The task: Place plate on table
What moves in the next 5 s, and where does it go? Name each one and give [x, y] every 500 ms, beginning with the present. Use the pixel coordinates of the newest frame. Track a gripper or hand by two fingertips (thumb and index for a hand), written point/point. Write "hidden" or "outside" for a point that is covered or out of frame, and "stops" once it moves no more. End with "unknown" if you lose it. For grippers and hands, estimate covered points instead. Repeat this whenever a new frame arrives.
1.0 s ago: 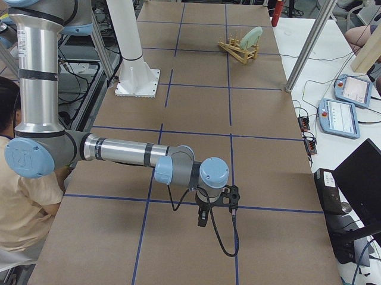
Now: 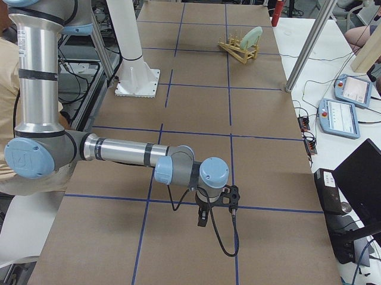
pale green plate: [251, 38] [251, 38] [251, 38] [251, 38] [251, 38] [251, 38] [251, 38] [250, 27] [243, 24] [225, 40] [209, 53]
right gripper: outside outside outside [240, 12]/[247, 11] [245, 18]/[251, 17] [250, 23]/[254, 23] [255, 29]/[258, 29] [253, 17]/[256, 17] [246, 15]/[249, 15] [231, 37]/[233, 36] [217, 57]/[219, 55]
human hand: [68, 124]/[65, 129] [77, 116]/[73, 122] outside outside outside outside outside outside outside outside outside

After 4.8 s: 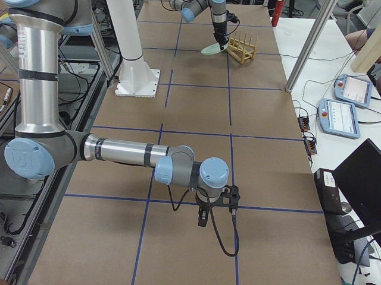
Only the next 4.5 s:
pale green plate: [214, 49] [202, 60] [199, 63] [197, 65] stops
right gripper: [221, 50]/[223, 48] [211, 66]/[212, 64] [216, 59]/[217, 57] [223, 50]/[225, 47] [229, 42]/[231, 39] outside outside outside outside outside

